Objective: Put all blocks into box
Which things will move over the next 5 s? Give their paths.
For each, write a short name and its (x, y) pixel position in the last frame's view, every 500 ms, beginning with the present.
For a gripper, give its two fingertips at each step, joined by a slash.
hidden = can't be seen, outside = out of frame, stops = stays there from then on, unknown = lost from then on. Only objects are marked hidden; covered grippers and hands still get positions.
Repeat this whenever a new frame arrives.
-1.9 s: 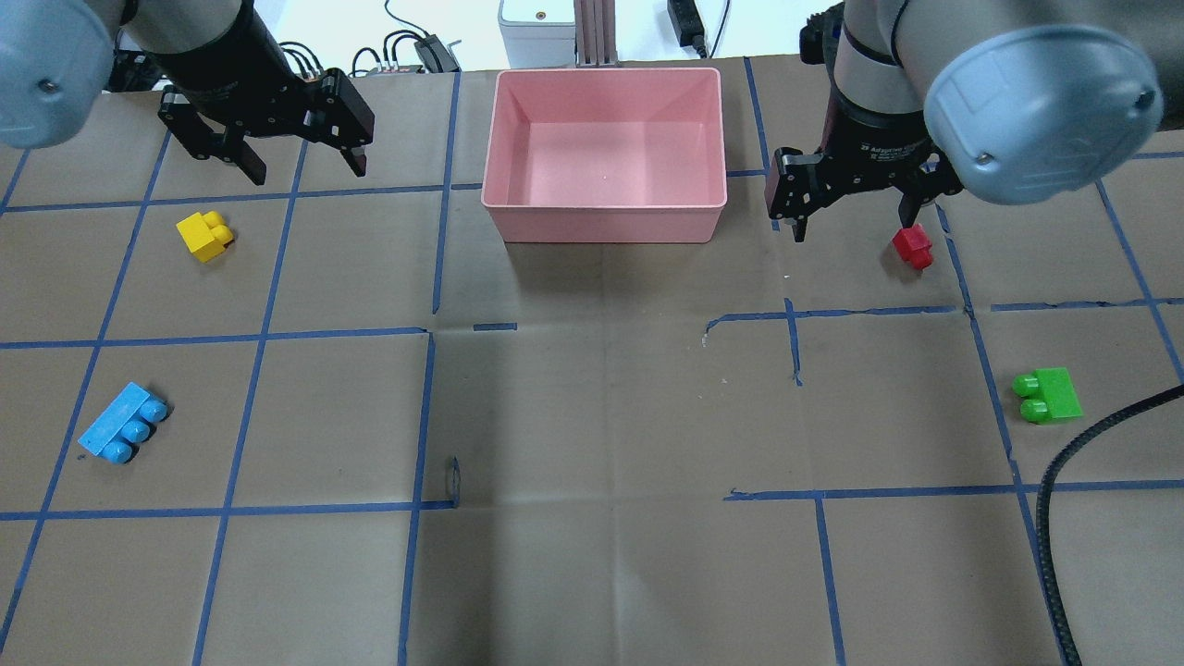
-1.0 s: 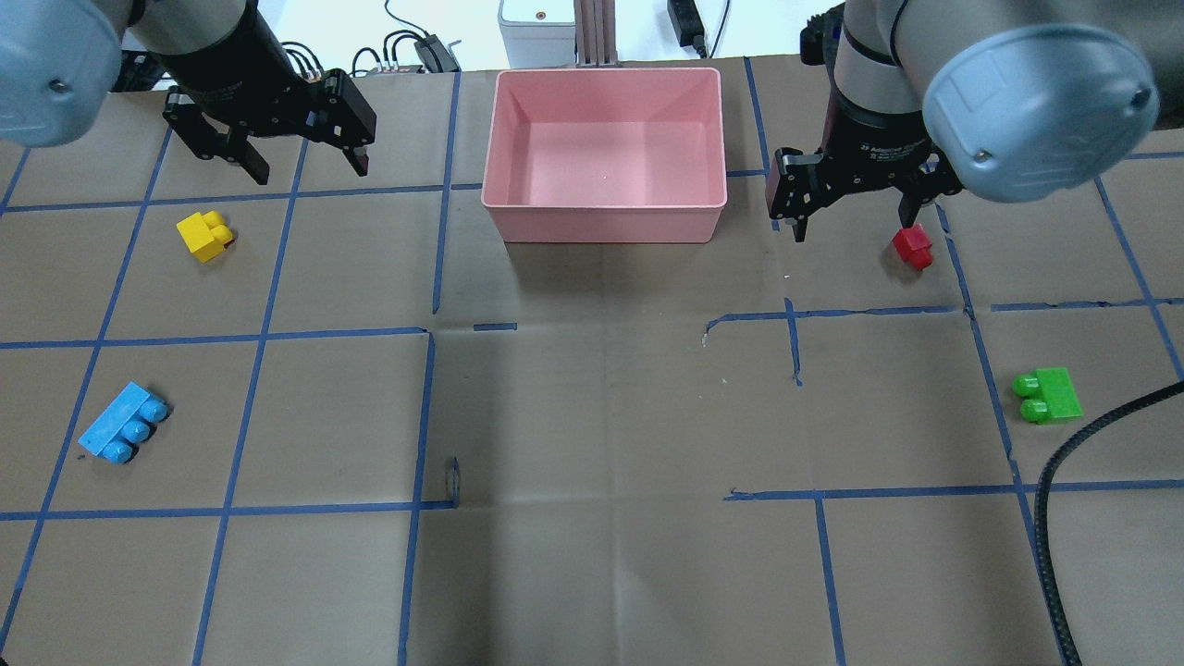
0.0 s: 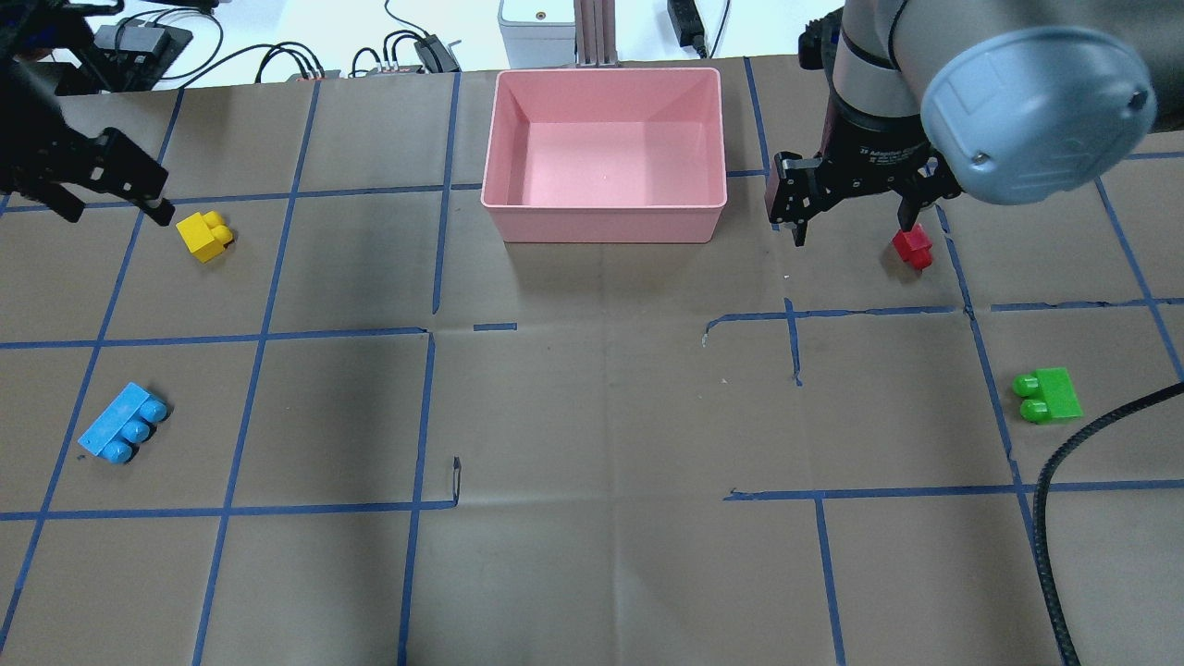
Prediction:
green block: (1047, 396) (1047, 396) (1047, 396) (1047, 396) (1047, 396) (1047, 396) (1047, 396) (1047, 396) (1047, 396) (1048, 396) (1064, 369)
robot's left gripper: (79, 214)/(163, 217) outside/(18, 300) outside outside/(15, 385) (45, 375)/(87, 414) (80, 396)/(120, 428) (95, 398)/(136, 427) (109, 403)/(148, 431) (121, 397)/(157, 426) stops
robot's right gripper: (801, 239)/(898, 227) (840, 248)/(938, 229) (952, 264)/(1040, 237) (1073, 327)/(1156, 308) (1051, 362)/(1130, 356) (1030, 377)/(1105, 375) (1027, 389)/(1097, 384) (1017, 399)/(1086, 393) (1012, 403)/(1079, 398) (1014, 404)/(1072, 399) (1033, 391)/(1080, 387)

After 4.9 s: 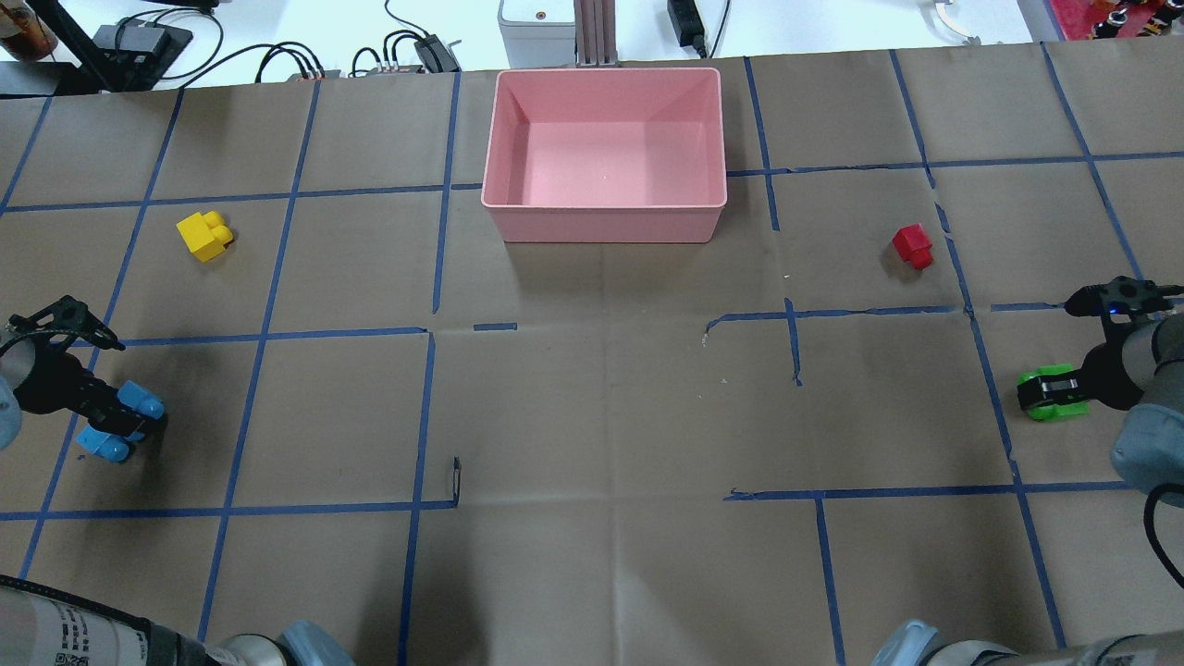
blue block: (122, 422) (117, 420) (69, 364) (36, 291) (75, 221) (191, 142) (350, 97) (473, 97) (539, 120) (566, 149) (572, 159)
green block: (1054, 392) (1090, 310) (965, 205) (796, 130) (671, 105) (634, 102) (635, 151) (636, 166) stops
robot's left gripper: (125, 398)/(153, 422) (124, 398)/(148, 420) (81, 359)/(111, 380) (20, 262)/(59, 271) (56, 211)/(104, 203) (176, 127)/(224, 118) (336, 82)/(381, 73) (466, 86)/(509, 77) (521, 112)/(562, 103) (539, 120)/(590, 110) (477, 72)/(545, 56)
robot's right gripper: (1025, 400)/(1071, 396) (1059, 323)/(1109, 315) (985, 207)/(1030, 188) (762, 146)/(794, 121) (651, 123)/(678, 99) (623, 126)/(649, 103) (615, 113)/(653, 77) (685, 93)/(729, 57) (831, 126)/(891, 100) (885, 204)/(951, 196) (883, 250)/(946, 245)

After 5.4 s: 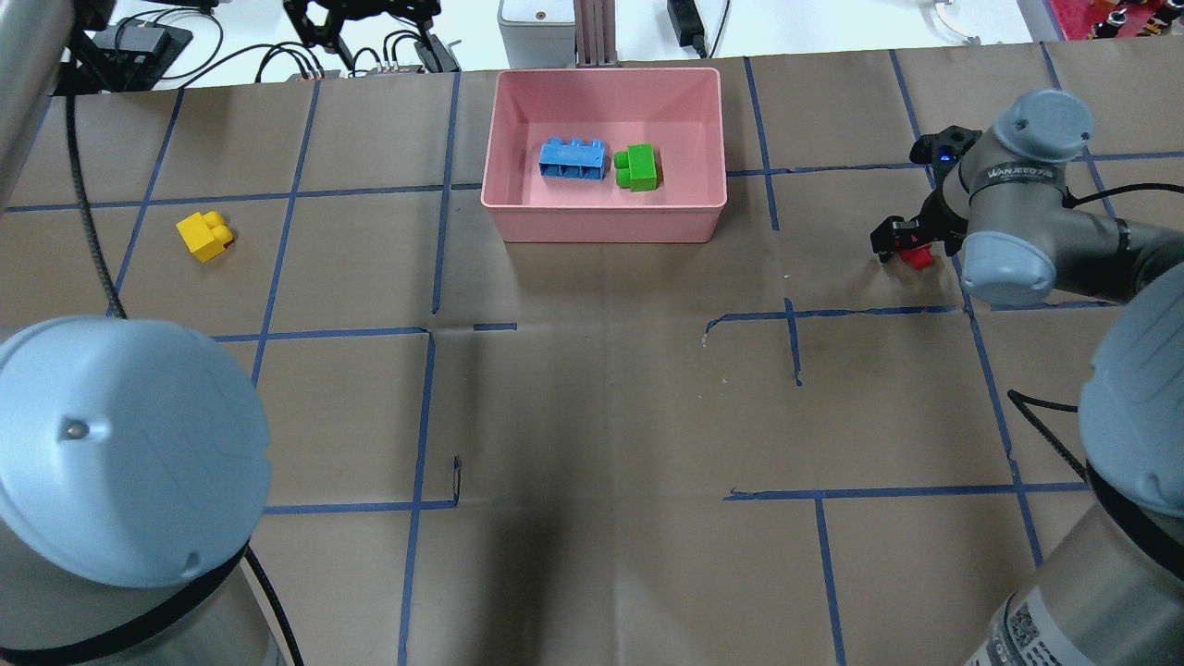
red block: (912, 246) (912, 246) (912, 246) (896, 223) (807, 136) (717, 63) (624, 84) (612, 146) stops
yellow block: (205, 235) (205, 235) (205, 235) (205, 235) (205, 235) (205, 235) (205, 235) (205, 235) (200, 231) (169, 196) (167, 138)
robot's left gripper: (351, 60)/(423, 40) (167, 88)/(239, 60) (27, 134)/(100, 98) (54, 154)/(110, 107) (122, 186)/(169, 141) (166, 222)/(211, 181) (183, 247)/(228, 207) (188, 256)/(231, 219) (193, 248)/(222, 223) (171, 222)/(203, 197) (135, 154)/(178, 132)
robot's right gripper: (884, 255)/(946, 251) (889, 242)/(948, 237) (895, 257)/(926, 255) (909, 238)/(932, 234) (875, 125)/(898, 113) (704, 79)/(723, 64) (618, 96)/(637, 85) (601, 134)/(634, 120) (614, 117)/(668, 96) (689, 131)/(755, 117) (763, 190)/(852, 175)

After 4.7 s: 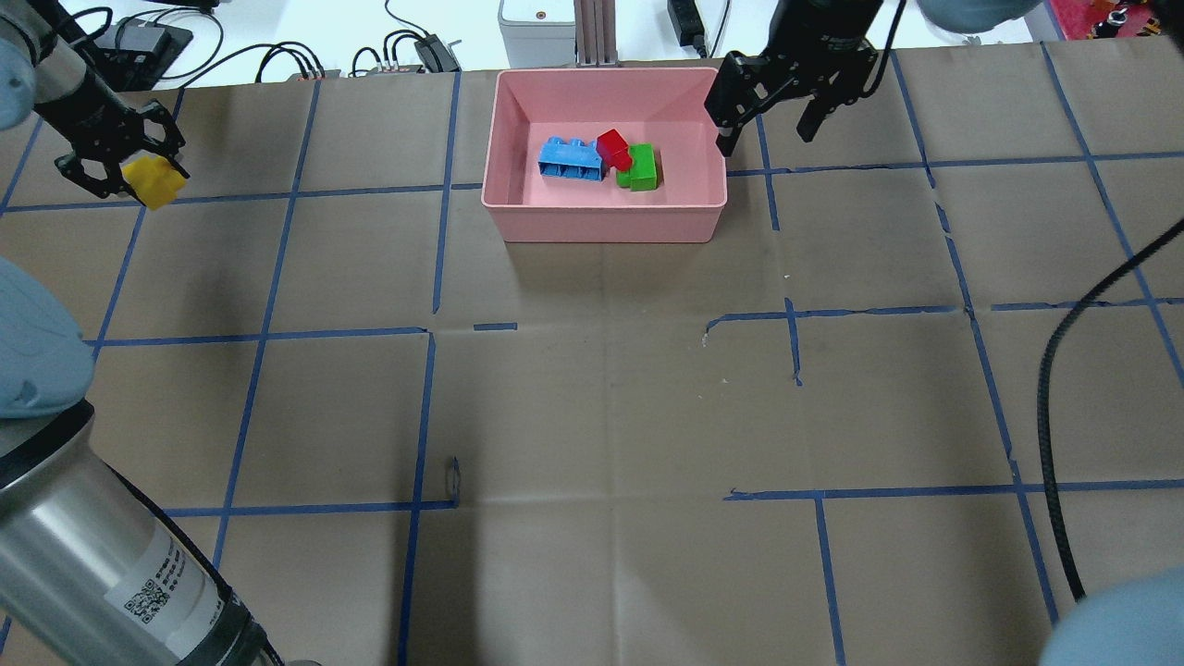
yellow block: (154, 178) (175, 115) (339, 75) (429, 90) (512, 111) (583, 128) stops
robot's left gripper: (150, 199)/(185, 175) (160, 132)/(205, 113) (320, 91)/(364, 74) (496, 88)/(535, 68) (554, 126)/(589, 106) (544, 116)/(597, 87) (458, 76)/(527, 51) (296, 108)/(382, 99) (259, 179)/(350, 169) (248, 189)/(343, 178) (249, 189)/(344, 178)
robot's right gripper: (721, 150)/(794, 138) (780, 229)/(877, 217) (813, 295)/(915, 286) (816, 299)/(917, 290) (815, 301)/(916, 292) (813, 304)/(913, 296) stops

